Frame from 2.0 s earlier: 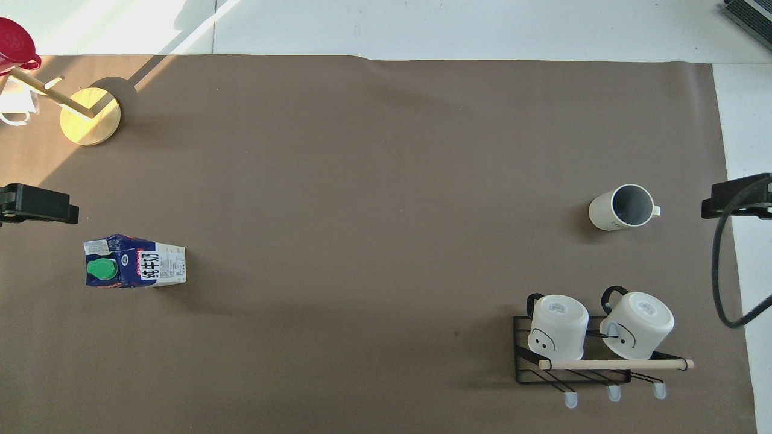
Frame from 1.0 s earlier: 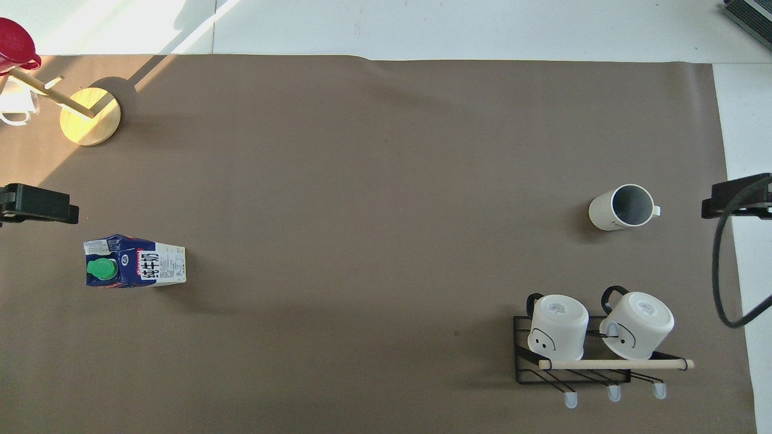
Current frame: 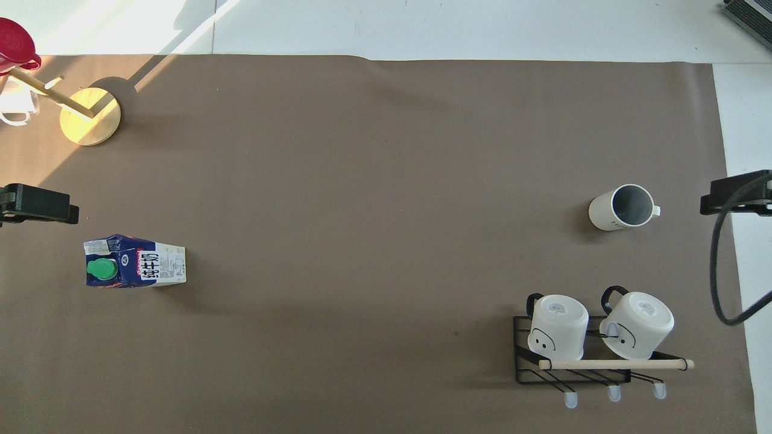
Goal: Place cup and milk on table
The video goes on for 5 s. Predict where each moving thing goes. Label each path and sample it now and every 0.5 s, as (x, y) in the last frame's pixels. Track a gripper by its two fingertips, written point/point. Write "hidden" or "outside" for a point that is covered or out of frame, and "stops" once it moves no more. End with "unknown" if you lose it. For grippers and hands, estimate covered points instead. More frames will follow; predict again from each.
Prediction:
white cup with dark interior: (624, 207) (624, 207) (624, 207) (624, 207) (624, 207) (624, 207) (624, 207) (624, 207) (624, 203) (612, 198) (544, 183)
right gripper: (702, 205)/(760, 207) (702, 205)/(760, 207) (702, 195)/(760, 198) (691, 173)/(749, 176) (659, 155)/(714, 156) (619, 168)/(663, 167) (599, 187)/(639, 187) (595, 199)/(621, 199) (600, 198)/(615, 198) (589, 192)/(603, 192) (515, 179)/(529, 179)

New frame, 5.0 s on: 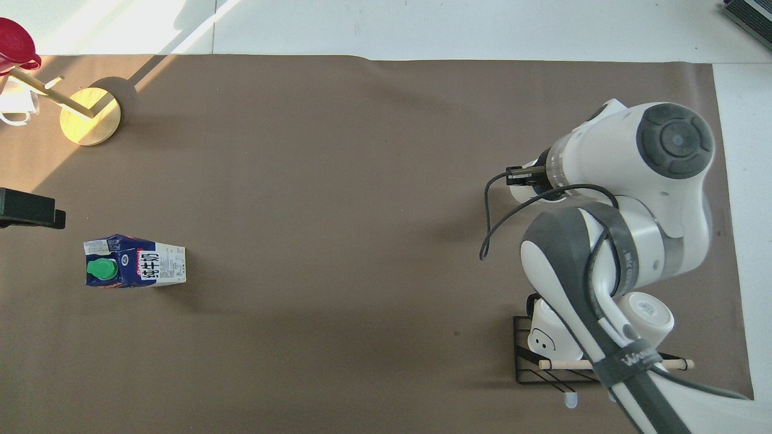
white cup with dark interior: (538, 182) hidden hidden hidden hidden (353, 245) stops
blue and white milk carton: (134, 262) (134, 262) (134, 262) (134, 262) (134, 262) (134, 262) (134, 262) (134, 262) (147, 242) (229, 225) (283, 229)
left gripper: (64, 219)/(54, 216) (64, 221)/(54, 217) (65, 225)/(55, 222) (82, 250)/(72, 247) (96, 255)/(81, 254) (121, 261)/(96, 260) (135, 269)/(109, 270) (134, 270)/(115, 271) (146, 245)/(128, 246) (242, 224)/(223, 224) (303, 229)/(284, 229)
right gripper: (509, 178)/(523, 178) (341, 226)/(354, 226) (326, 242)/(338, 242) (325, 245)/(338, 245) (320, 239)/(350, 240) (348, 203)/(383, 207) (582, 177)/(635, 181) (657, 171)/(715, 174) (677, 174)/(735, 176) stops

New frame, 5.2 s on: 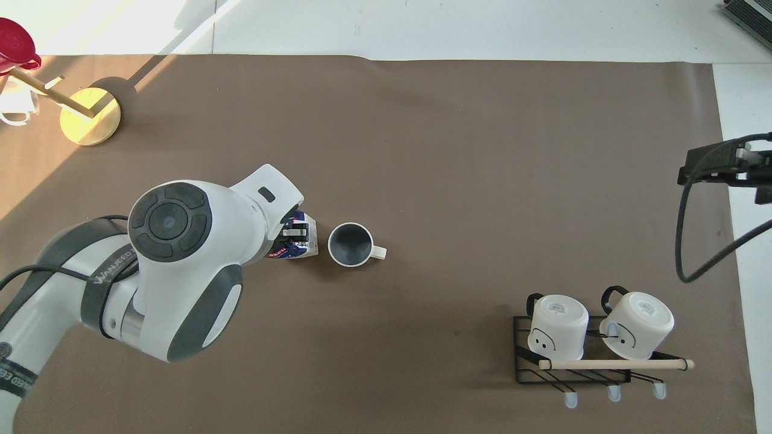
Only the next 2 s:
left gripper: (306, 233)/(288, 233) (306, 229)/(277, 230) (253, 223)/(222, 223) (99, 237)/(57, 233) (84, 237)/(43, 234)

